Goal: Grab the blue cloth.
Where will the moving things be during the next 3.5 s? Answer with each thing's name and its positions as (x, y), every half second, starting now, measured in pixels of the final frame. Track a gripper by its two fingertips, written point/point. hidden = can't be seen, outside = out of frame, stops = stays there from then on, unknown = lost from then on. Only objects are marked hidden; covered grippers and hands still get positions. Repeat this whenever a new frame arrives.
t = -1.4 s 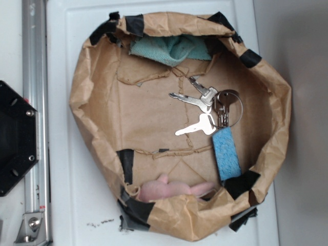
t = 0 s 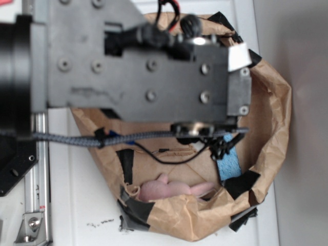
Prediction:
black robot gripper: (197, 64)/(197, 120) (194, 66)/(184, 120) (177, 49)/(167, 95) (173, 26)/(168, 63) (179, 26)/(175, 59) (179, 35)/(176, 53) (178, 40)/(176, 49) (177, 37)/(176, 45)

